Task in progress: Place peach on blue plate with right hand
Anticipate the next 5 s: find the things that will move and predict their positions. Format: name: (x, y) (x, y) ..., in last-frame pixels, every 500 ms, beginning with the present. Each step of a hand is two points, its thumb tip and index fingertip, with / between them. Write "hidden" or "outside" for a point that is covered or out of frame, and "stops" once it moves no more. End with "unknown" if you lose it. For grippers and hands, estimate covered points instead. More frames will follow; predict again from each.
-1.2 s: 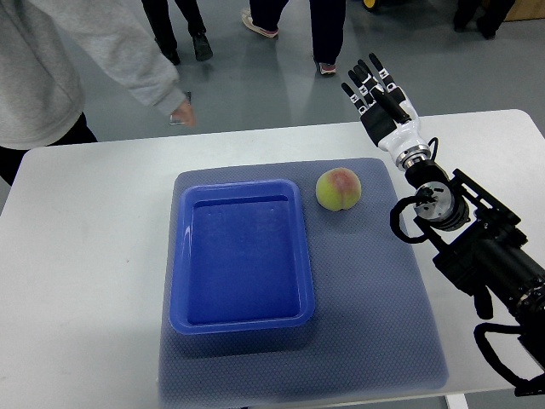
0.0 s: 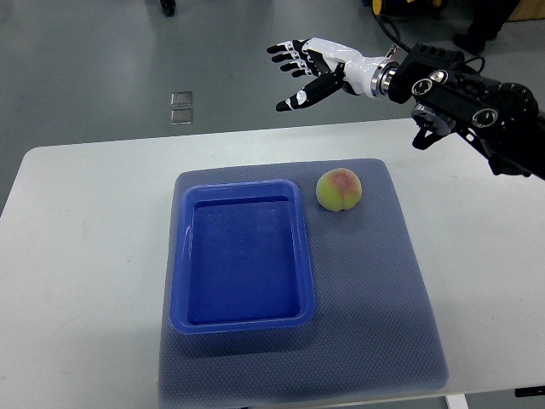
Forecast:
yellow-red peach: (338, 189) (338, 189) (338, 189) (337, 190) (336, 191) (308, 165) (279, 140) (249, 159) (230, 208) (235, 227) (234, 240)
right robot hand: (278, 108)/(268, 50) (332, 160)/(297, 120) (347, 191)/(310, 155) (344, 205)/(311, 170) (341, 211)/(317, 179) (317, 188)/(284, 154) (292, 166)/(251, 130) (263, 184)/(223, 148) (239, 230)/(207, 194) (244, 249)/(214, 214) (241, 261)/(213, 227)

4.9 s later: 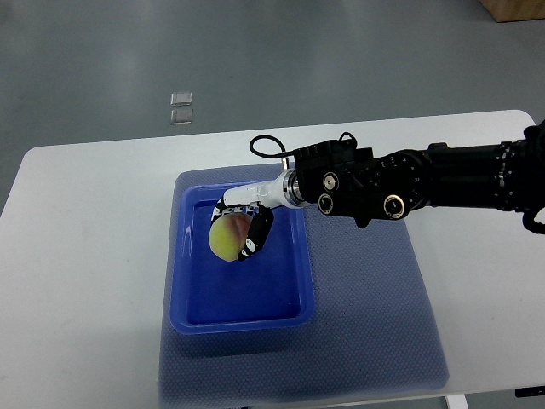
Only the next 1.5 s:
yellow-red peach: (232, 237) (230, 245) stops
right robot hand: (240, 259)/(212, 224) (238, 261)/(202, 218) (271, 202)/(244, 155) (333, 107)/(328, 64)

